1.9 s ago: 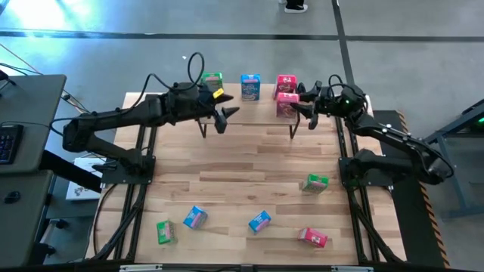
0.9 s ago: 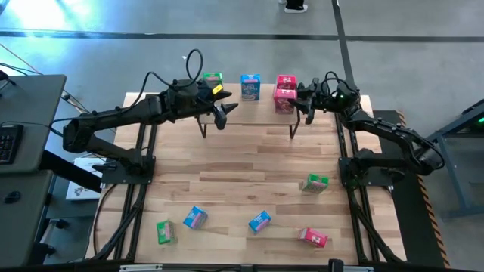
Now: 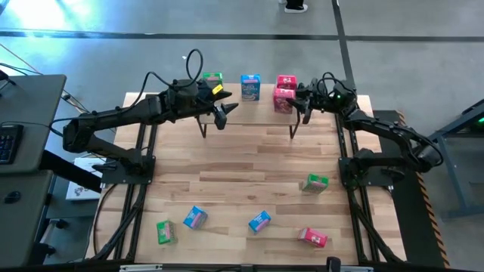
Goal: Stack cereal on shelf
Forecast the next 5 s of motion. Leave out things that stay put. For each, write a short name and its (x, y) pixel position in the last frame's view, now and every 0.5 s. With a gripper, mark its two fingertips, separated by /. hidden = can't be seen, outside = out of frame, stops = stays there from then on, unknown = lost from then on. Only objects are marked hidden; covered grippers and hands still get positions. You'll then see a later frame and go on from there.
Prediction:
robot's right gripper: (286, 99)/(287, 93) (286, 99)/(288, 92) (287, 101)/(290, 92) (287, 103)/(291, 95) (288, 103)/(292, 95) (296, 105)/(300, 97) (308, 125)/(311, 117) (322, 144)/(325, 135) (324, 166)/(327, 158) (323, 179)/(327, 166) (322, 187)/(325, 171)

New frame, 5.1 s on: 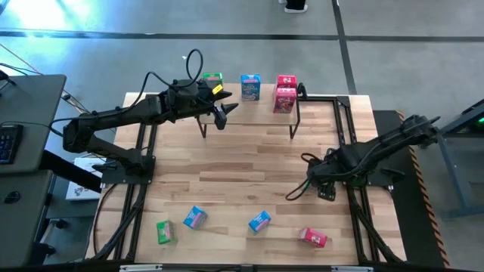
green cereal box: (315, 184) hidden hidden hidden hidden hidden (298, 179) (286, 174) (278, 168) (271, 165) (262, 160)
robot's left gripper: (232, 94)/(238, 104) (232, 94)/(238, 104) (232, 94)/(238, 104) (232, 94)/(238, 104) (232, 94)/(238, 104) (232, 94)/(238, 104) (233, 92)/(239, 101) (238, 92)/(243, 102) (238, 93)/(242, 103) (241, 114)/(242, 126) (246, 136)/(247, 148)
robot's right gripper: (321, 187)/(325, 171) (319, 189)/(323, 173) (318, 188)/(322, 176) (319, 186)/(321, 178) (320, 187)/(322, 181) (315, 185)/(319, 179) (306, 180)/(310, 174) (297, 175)/(301, 169) (289, 169)/(293, 164) (284, 165)/(287, 159) (274, 161)/(276, 154)

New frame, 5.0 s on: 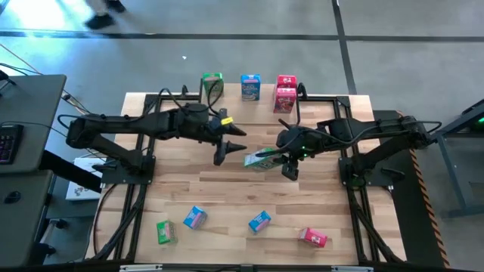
green cereal box: (262, 160) (262, 160) (262, 160) (262, 162) (261, 162) (259, 162) (259, 162) (260, 162) (263, 158) (263, 148) (257, 125)
robot's left gripper: (246, 136)/(247, 148) (252, 152)/(252, 164) (256, 155)/(256, 167) (256, 154)/(256, 165) (256, 153)/(256, 165) (257, 154)/(257, 166) (257, 156)/(256, 164) (257, 156)/(256, 165) (259, 154)/(259, 163) (262, 143)/(262, 152) (253, 119)/(255, 128)
robot's right gripper: (274, 161)/(276, 154) (272, 160)/(274, 153) (273, 161)/(275, 154) (273, 162)/(275, 155) (271, 163)/(272, 156) (267, 161)/(268, 154) (267, 162)/(268, 155) (267, 164)/(268, 155) (273, 158)/(274, 145) (304, 136)/(304, 122) (325, 130)/(326, 116)

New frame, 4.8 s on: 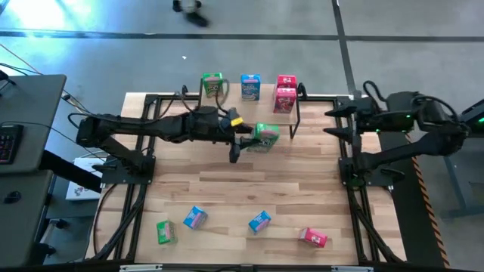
green cereal box: (262, 138) (251, 117) (242, 113) (239, 117) (228, 117) (222, 114) (216, 110) (214, 106) (215, 101) stops
robot's left gripper: (259, 132)/(260, 141) (244, 107)/(246, 116) (237, 108)/(240, 117) (234, 113)/(237, 122) (222, 112)/(224, 121) (205, 113)/(207, 122) (204, 108)/(206, 117) (210, 101)/(211, 109) (212, 96)/(213, 104) stops
robot's right gripper: (321, 129)/(323, 115) (323, 135)/(324, 121) (316, 139)/(317, 127) stops

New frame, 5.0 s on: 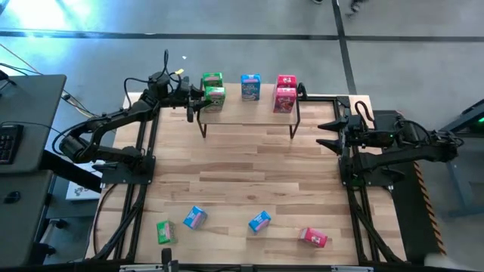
robot's left gripper: (211, 96)/(212, 103) (210, 94)/(211, 102) (207, 91)/(209, 100) (198, 87)/(201, 96) (198, 97)/(201, 107) (203, 100)/(206, 108) (203, 99)/(206, 107) (202, 105)/(205, 114) (213, 118)/(216, 129) (233, 140)/(237, 150) (250, 170)/(255, 181)

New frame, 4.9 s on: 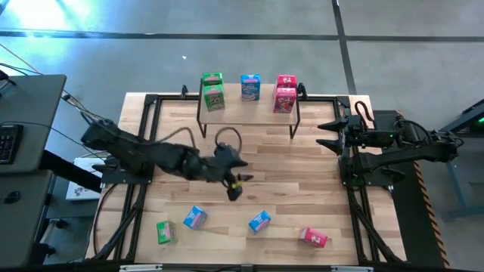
blue cereal box: (260, 222) (260, 222) (260, 222) (260, 222) (260, 222) (260, 221) (260, 220) (260, 218) (260, 208) (261, 184) (261, 160)
robot's left gripper: (248, 164)/(253, 176) (256, 188)/(262, 200) (260, 205)/(265, 216) (254, 209)/(261, 224) (252, 213)/(259, 229) (254, 215)/(261, 231) (255, 212)/(260, 226) (256, 213)/(260, 223) (258, 212)/(261, 219) (261, 194)/(263, 202) (257, 159)/(258, 167)

